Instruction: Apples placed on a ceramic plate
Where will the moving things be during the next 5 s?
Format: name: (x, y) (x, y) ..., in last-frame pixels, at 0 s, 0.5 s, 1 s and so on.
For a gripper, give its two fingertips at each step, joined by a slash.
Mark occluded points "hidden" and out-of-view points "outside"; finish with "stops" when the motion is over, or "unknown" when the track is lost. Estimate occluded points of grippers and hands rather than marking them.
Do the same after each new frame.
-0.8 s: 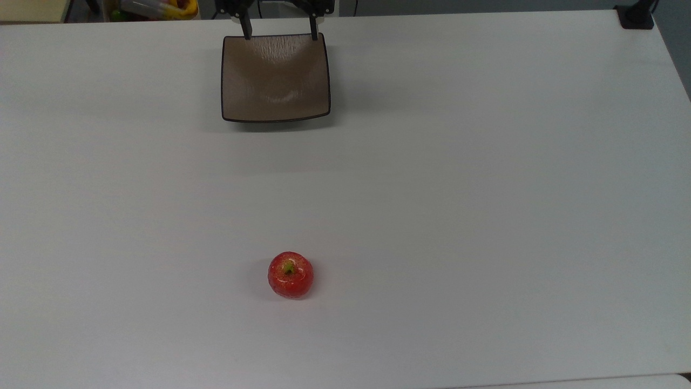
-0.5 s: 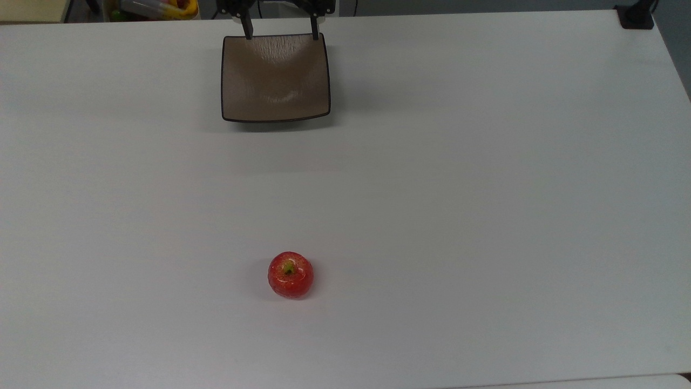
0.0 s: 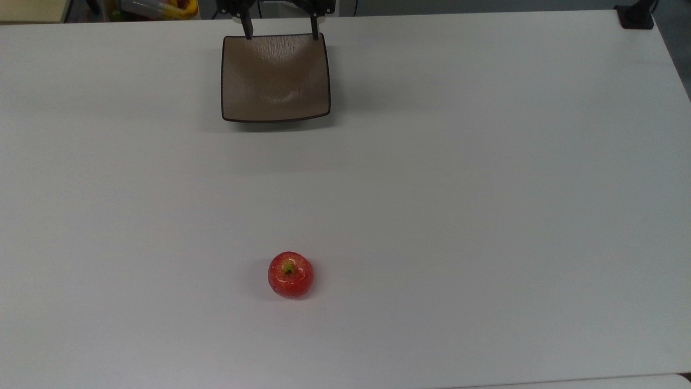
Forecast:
red apple: (290, 274) (290, 274) (290, 274) (290, 274) (290, 274) (290, 274) (290, 274) (290, 274) (291, 274) (292, 276) (281, 252)
gripper: (252, 37)/(313, 38) (250, 37)/(311, 37) (232, 55)/(296, 57) (218, 98)/(286, 101) (228, 168)/(294, 171) (254, 225)/(315, 227) (260, 262)/(318, 263) (265, 278)/(319, 279) (267, 284)/(317, 284) (272, 287)/(313, 286) (259, 268)/(307, 268)

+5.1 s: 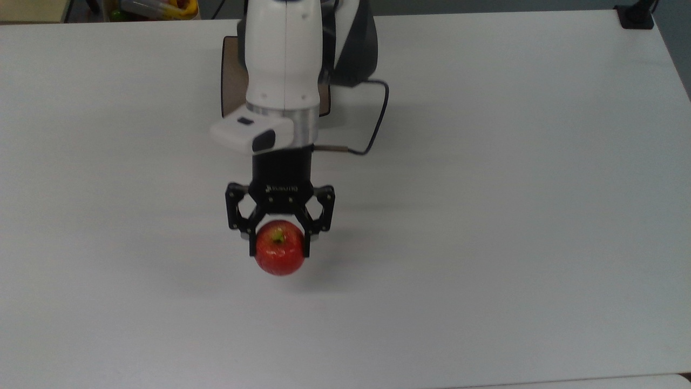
red apple: (280, 247) (268, 162) (274, 86) (279, 35) (284, 57) (281, 80) (280, 77) stops
gripper: (255, 258)/(304, 259) (240, 170)/(291, 173) (251, 83)/(299, 81) (261, 46)/(301, 35) (268, 70)/(303, 60) (266, 91)/(299, 83) (262, 92)/(296, 86) (258, 87)/(301, 79) (256, 51)/(308, 42) outside outside

